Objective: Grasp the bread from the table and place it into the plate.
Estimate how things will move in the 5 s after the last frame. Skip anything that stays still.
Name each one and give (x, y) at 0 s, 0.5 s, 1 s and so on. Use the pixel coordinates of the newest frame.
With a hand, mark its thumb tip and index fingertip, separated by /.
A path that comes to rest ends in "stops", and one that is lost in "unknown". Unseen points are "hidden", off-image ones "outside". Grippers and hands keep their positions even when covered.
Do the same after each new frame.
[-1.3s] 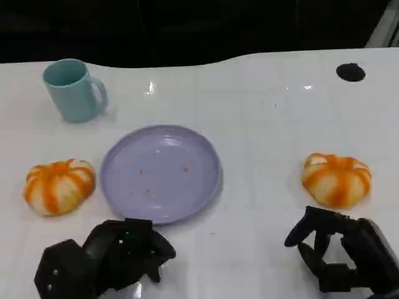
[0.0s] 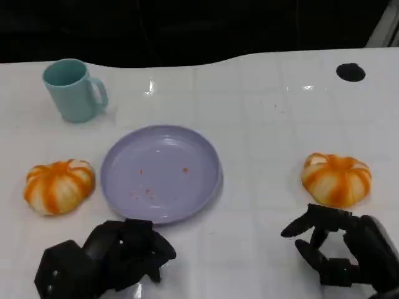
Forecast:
orange-striped bread roll: (337, 180) (337, 180) (337, 180) (337, 180) (337, 178) (332, 177) (325, 173) (312, 163) (266, 155) (223, 157) (195, 171)
left robot hand: (158, 281)/(175, 255) (159, 281)/(176, 255) (160, 280)/(176, 255) (160, 281)/(176, 255) (160, 282)/(176, 256) (160, 284)/(177, 258) (160, 285)/(177, 259) (160, 285)/(177, 259) (162, 285)/(179, 259) (163, 285)/(181, 259) (164, 286)/(182, 260)
right robot hand: (296, 242)/(282, 234) (302, 228)/(288, 184) (318, 217)/(303, 147) (330, 208)/(309, 139) (335, 203)/(311, 143) (331, 198)/(311, 153) (325, 193)/(309, 161) (313, 190)/(298, 155) (271, 185)/(254, 149) (232, 184)/(213, 144) (209, 188)/(188, 142)

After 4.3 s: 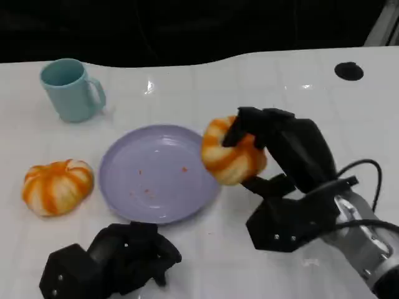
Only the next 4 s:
orange-striped bread roll: (234, 151) (206, 165) (178, 180) (156, 192) stops
right robot hand: (242, 182)/(224, 145) (218, 187)/(198, 143) (194, 191)/(172, 141) (181, 198)/(157, 142) (211, 214)/(185, 148) (252, 227)/(231, 176) (282, 235)/(267, 225) (294, 248)/(282, 247) (294, 247)/(284, 245)

